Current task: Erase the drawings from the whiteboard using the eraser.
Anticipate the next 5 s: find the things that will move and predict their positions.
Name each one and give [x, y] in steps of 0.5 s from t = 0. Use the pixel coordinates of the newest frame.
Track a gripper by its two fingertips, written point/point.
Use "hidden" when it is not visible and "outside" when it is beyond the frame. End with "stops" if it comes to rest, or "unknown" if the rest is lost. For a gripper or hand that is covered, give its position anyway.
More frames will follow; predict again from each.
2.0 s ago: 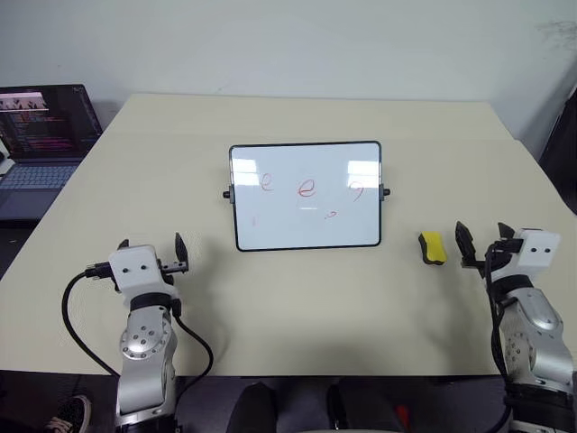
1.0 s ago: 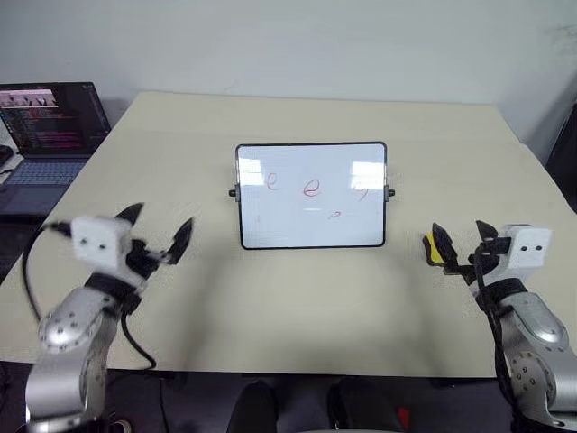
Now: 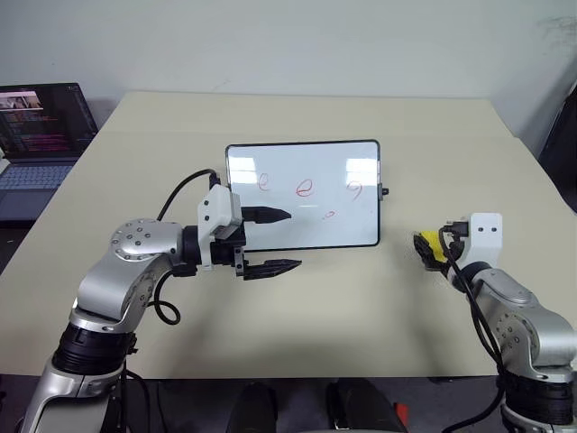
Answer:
yellow and black eraser: [432, 248] [432, 248] [432, 244] [407, 241] [322, 221] [275, 181] [271, 190] [270, 190] [275, 187] [281, 184] [291, 190]
left gripper: [291, 216]/[302, 262] [289, 218]/[301, 262] [283, 224]/[296, 266] [258, 234]/[279, 270] [212, 229]/[242, 259] [197, 215]/[229, 242] [205, 211]/[235, 240] [208, 214]/[238, 243] [217, 218]/[244, 249] [226, 222]/[250, 255] [236, 222]/[258, 257]
right gripper: [414, 235]/[452, 228] [411, 237]/[446, 229] [419, 234]/[440, 231] [390, 234]/[412, 228] [302, 223]/[321, 209] [263, 186]/[278, 172] [260, 195]/[274, 180] [260, 196]/[272, 180] [265, 193]/[278, 177] [271, 190]/[283, 174] [280, 196]/[293, 180]

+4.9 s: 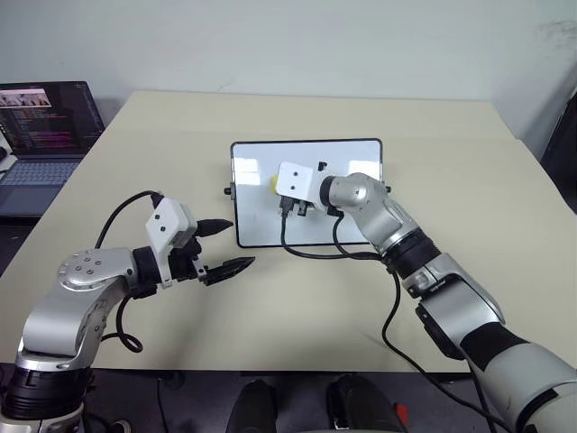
yellow and black eraser: [286, 185] [313, 209] [343, 245] [346, 241] [315, 182] [310, 204] [312, 179] [309, 179] [314, 193] [318, 199] [316, 184]
left gripper: [234, 223]/[256, 257] [247, 220]/[265, 255] [246, 219]/[264, 254] [243, 207]/[263, 241] [238, 205]/[261, 236] [240, 205]/[264, 236] [241, 211]/[265, 244] [240, 211]/[265, 243] [243, 209]/[266, 241] stops
right gripper: [276, 191]/[288, 175] [295, 214]/[313, 198] [325, 247]/[343, 234] [327, 244]/[347, 229] [298, 185]/[316, 170] [298, 209]/[314, 194] [301, 184]/[316, 169] [299, 184]/[313, 169] [303, 199]/[317, 183] [308, 205]/[321, 189] [306, 191]/[318, 174]

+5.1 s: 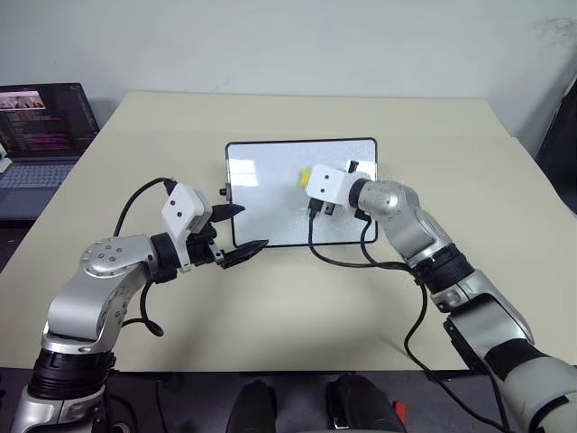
yellow and black eraser: [315, 180] [324, 184] [361, 214] [363, 241] [368, 195] [358, 207] [361, 190] [362, 172] [362, 184] [359, 204] [348, 175]
left gripper: [245, 208]/[269, 241] [252, 215]/[274, 250] [261, 223]/[279, 262] [261, 215]/[277, 253] [263, 217]/[278, 256] [263, 216]/[279, 254] [262, 220]/[278, 258] [262, 222]/[279, 260] stops
right gripper: [305, 187]/[317, 170] [312, 188]/[327, 173] [343, 214]/[362, 202] [346, 242]/[366, 229] [354, 197]/[372, 185] [346, 211]/[362, 198] [349, 194]/[365, 180] [352, 177]/[367, 162] [351, 189]/[366, 174] [348, 209]/[362, 194] [338, 180]/[352, 165]

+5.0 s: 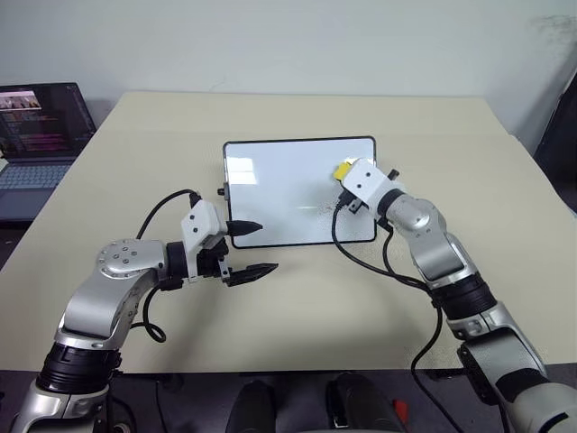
yellow and black eraser: [348, 175] [357, 184] [351, 195] [341, 211] [335, 209] [336, 201] [348, 196] [351, 225] [383, 227] [406, 235] [424, 243]
left gripper: [263, 226]/[279, 264] [263, 225]/[279, 262] [261, 225]/[278, 262] [254, 225]/[271, 260] [253, 226]/[270, 262] [252, 228]/[269, 264] [255, 230]/[271, 266] [265, 228]/[278, 268] [288, 224]/[299, 266] [327, 223]/[334, 268] [359, 223]/[362, 269]
right gripper: [338, 180]/[352, 165] [347, 189]/[361, 174] [340, 200]/[355, 185] [329, 216]/[344, 201] [326, 216]/[340, 198] [327, 208]/[336, 190] [338, 203]/[351, 187] [340, 231]/[354, 215] [371, 229]/[388, 217] [392, 231]/[412, 223] [408, 233]/[434, 226]

